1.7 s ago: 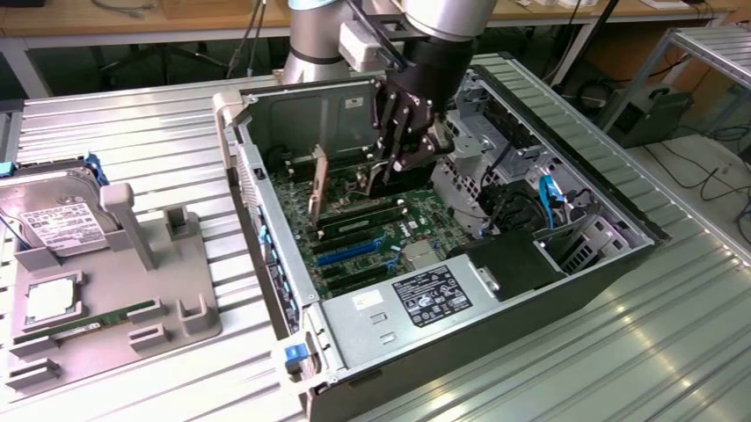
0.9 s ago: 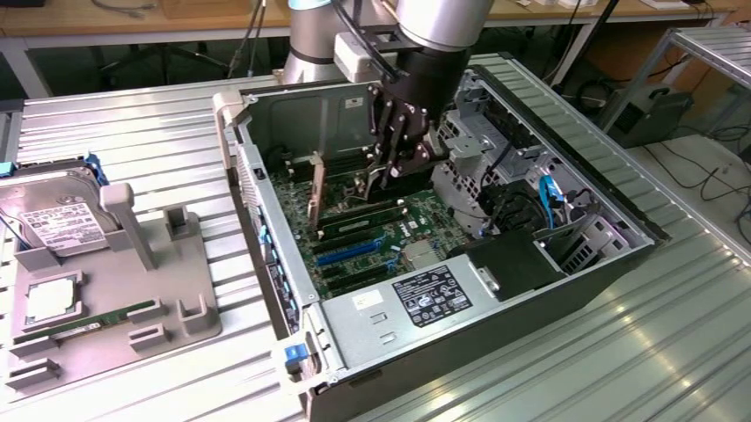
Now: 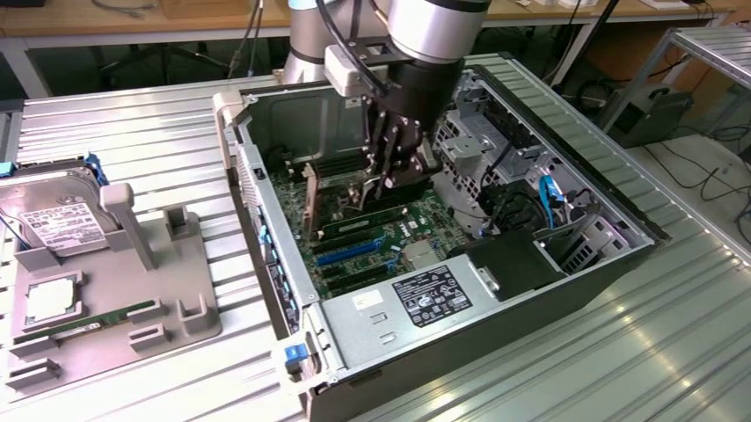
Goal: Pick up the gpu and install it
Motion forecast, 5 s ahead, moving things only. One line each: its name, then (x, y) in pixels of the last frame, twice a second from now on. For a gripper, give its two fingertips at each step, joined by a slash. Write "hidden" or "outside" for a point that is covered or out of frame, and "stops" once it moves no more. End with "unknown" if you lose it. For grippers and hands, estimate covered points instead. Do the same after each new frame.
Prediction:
graphics card with metal bracket: (365, 200) (361, 205) (358, 209) (354, 213) (352, 216) (346, 231) (345, 236) stops
gripper: (377, 186)/(383, 196) (374, 193)/(381, 202) (369, 199)/(375, 209) (365, 204)/(371, 214) (359, 209)/(365, 219) (354, 221)/(360, 230) (353, 231)/(357, 240) stops

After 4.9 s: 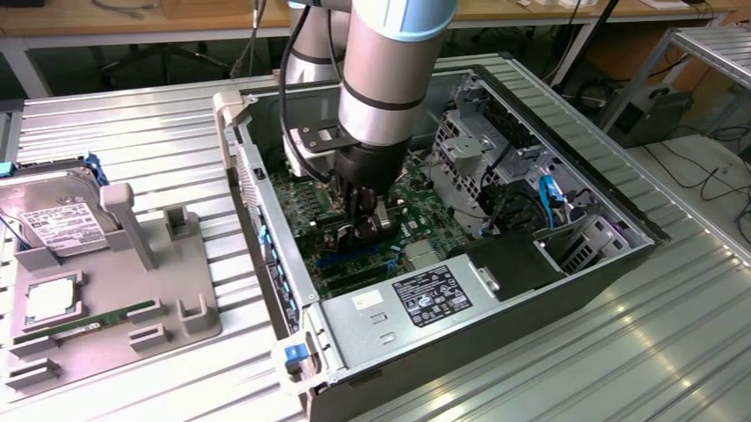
gripper: (351, 229)/(355, 239) (350, 231)/(354, 240) (348, 233)/(353, 242) (347, 231)/(354, 244) (348, 218)/(357, 236) (349, 215)/(356, 230) (352, 222)/(353, 223) stops

